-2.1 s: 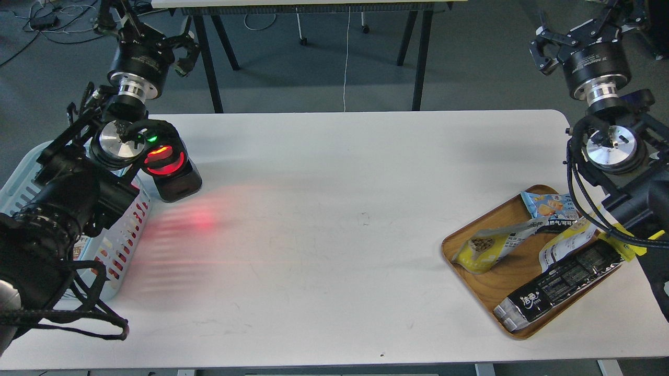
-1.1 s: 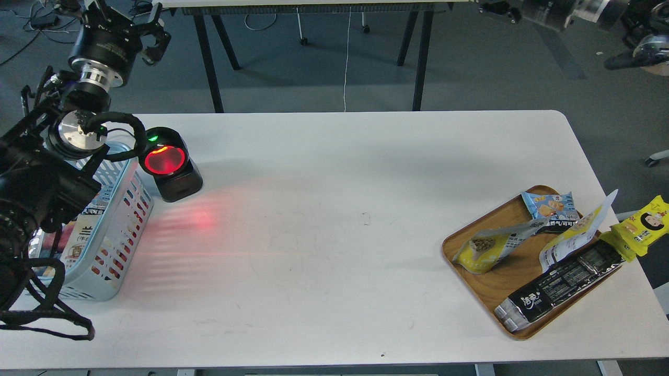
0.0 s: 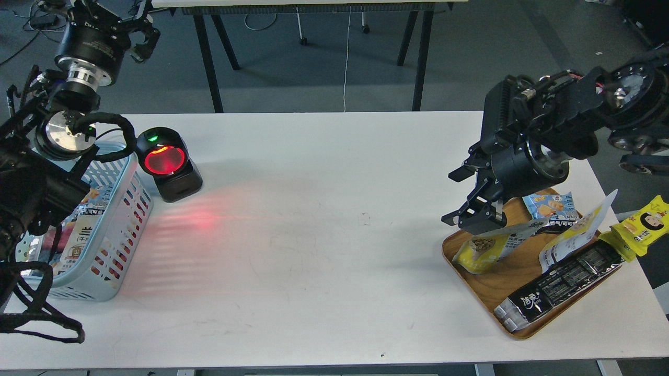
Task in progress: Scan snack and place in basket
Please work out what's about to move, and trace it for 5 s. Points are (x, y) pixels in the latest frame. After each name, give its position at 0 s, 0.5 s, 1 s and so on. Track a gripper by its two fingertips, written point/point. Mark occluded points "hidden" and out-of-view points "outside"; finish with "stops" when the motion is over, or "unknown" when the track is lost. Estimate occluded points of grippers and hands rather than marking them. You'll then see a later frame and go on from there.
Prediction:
yellow and white snack pouch: (495, 244) (495, 245) (493, 246) (480, 232) (420, 186) (312, 205) (303, 215) (305, 230) stops
robot's left gripper: outside/(153, 6) outside/(152, 7) outside/(147, 11) outside/(146, 11) outside/(145, 10) outside/(147, 12) outside/(148, 13) outside/(147, 12) outside/(140, 10) outside/(145, 10) (231, 3)/(210, 30)
robot's right gripper: (445, 218)/(452, 180) (475, 256)/(476, 225) (491, 241)/(491, 228) (496, 231)/(496, 231) (419, 167)/(419, 167) (323, 203)/(323, 203) (313, 211)/(313, 211) (315, 222)/(316, 212) (306, 179)/(315, 146) (417, 8)/(447, 11) outside/(541, 9)

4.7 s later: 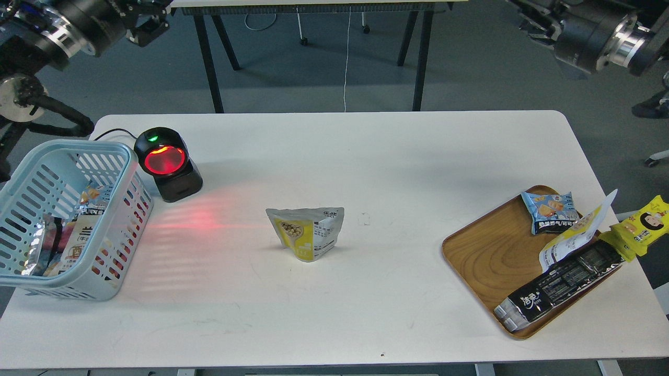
yellow and white snack pouch: (306, 231) (306, 231) (306, 231) (306, 231) (290, 221) (262, 205) (234, 191) (213, 188) (206, 183) (208, 181) (155, 150)
robot's left gripper: outside (286, 83)/(254, 74) (347, 207)/(327, 164) (318, 212)/(307, 190) (310, 214)/(308, 209) (302, 210)/(302, 210) (228, 175)/(228, 175) (203, 171)/(203, 171) (199, 166)/(199, 166) stops
robot's right gripper: outside/(502, 8) outside/(570, 26) (617, 17)/(566, 58) (622, 10)/(569, 52) (627, 5)/(572, 47) outside/(581, 40) outside/(587, 36) outside/(591, 29) outside/(591, 28) outside/(586, 28) outside/(591, 27)

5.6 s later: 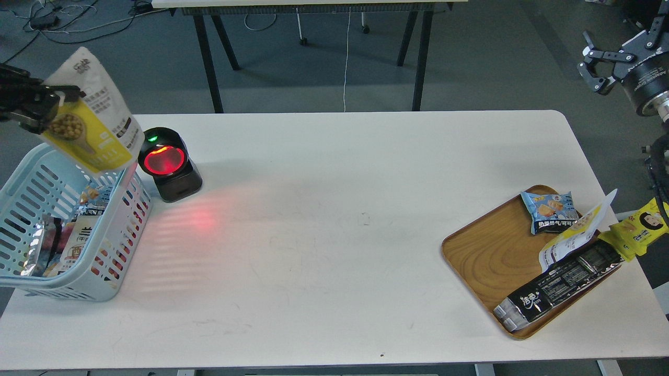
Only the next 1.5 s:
yellow and white snack pouch: (92, 113) (59, 147) (77, 187) (83, 206)
robot's left gripper: (63, 90)/(62, 89) (19, 156)/(12, 153) (53, 122)/(7, 114) outside/(125, 6)
robot's right gripper: outside/(591, 26) outside/(584, 29) outside/(591, 26) outside

